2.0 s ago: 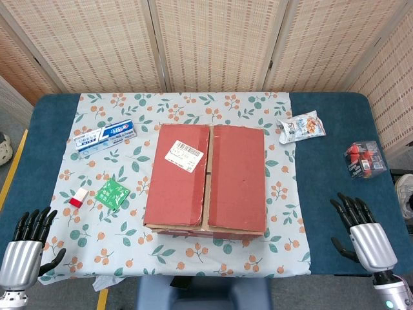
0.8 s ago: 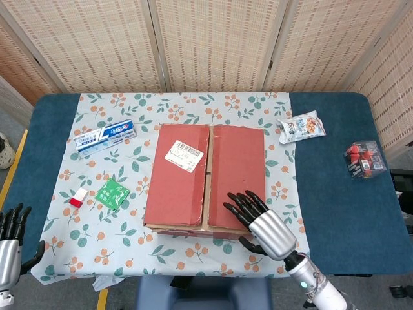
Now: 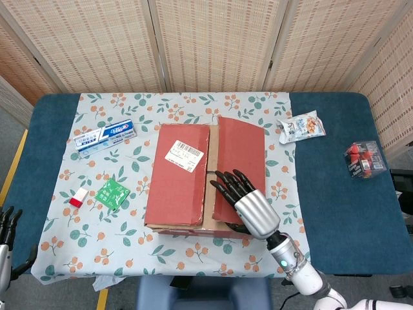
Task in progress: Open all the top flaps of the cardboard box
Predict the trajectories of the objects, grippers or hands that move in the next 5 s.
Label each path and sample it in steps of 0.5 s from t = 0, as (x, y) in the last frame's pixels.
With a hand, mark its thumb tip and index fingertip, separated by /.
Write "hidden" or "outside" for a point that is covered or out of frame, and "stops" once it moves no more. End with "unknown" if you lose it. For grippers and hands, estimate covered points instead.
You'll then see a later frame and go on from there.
red cardboard box: (206, 180) (213, 179) (219, 181) (216, 181) stops
left hand: (35, 247)/(21, 211) (40, 244)/(28, 209) (46, 243)/(36, 209) (94, 237)/(88, 199) (134, 229)/(132, 184) (163, 226)/(165, 184) (175, 223)/(180, 185) (174, 229)/(180, 191) (185, 231)/(193, 194) (188, 224)/(197, 188) (173, 218)/(180, 181)
right hand: (225, 222)/(211, 181) (266, 217)/(264, 177) (314, 222)/(324, 183) (348, 219)/(365, 180) (362, 213)/(382, 172) (373, 211)/(395, 170) (381, 211)/(403, 170) (378, 212)/(402, 172) (378, 215)/(403, 173) (376, 215)/(399, 174) (374, 216)/(394, 174)

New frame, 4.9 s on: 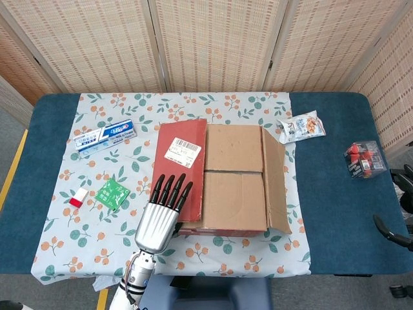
red cardboard box: (216, 180) (210, 179) (208, 181) (208, 181) (208, 181) (208, 181) (208, 181) (208, 181) (209, 166) (209, 176) (208, 180)
left hand: (182, 221)/(192, 183) (137, 207)/(131, 173) (74, 211)/(50, 179) (68, 231)/(52, 200) (54, 241)/(36, 210) (44, 238)/(24, 208) (37, 237)/(15, 206) (34, 232)/(12, 201) (25, 226)/(1, 196) (27, 226)/(4, 196) (29, 226)/(7, 196)
right hand: (374, 216)/(394, 174) (373, 217)/(394, 175) (349, 215)/(361, 174) (305, 193)/(305, 152) (250, 189)/(241, 152) (242, 177)/(235, 142) (238, 169)/(231, 130) (249, 141)/(250, 98) (256, 101)/(261, 61) (258, 138)/(259, 97) (253, 166)/(251, 127)

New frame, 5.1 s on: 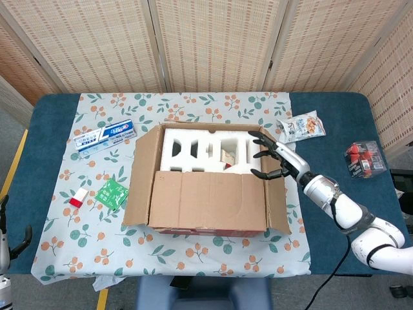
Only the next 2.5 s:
red cardboard box: (208, 180) (208, 180) (208, 180) (208, 185) (208, 189) (208, 191)
left hand: (29, 226)/(7, 196) (29, 226)/(7, 196) (33, 225)/(12, 195) (42, 229)/(24, 199) (49, 234)/(36, 203) (56, 240)/(47, 207)
right hand: (251, 170)/(248, 132) (244, 187)/(235, 151) (252, 194)/(238, 154) (272, 252)/(250, 195) (296, 264)/(277, 209) (324, 245)/(314, 204)

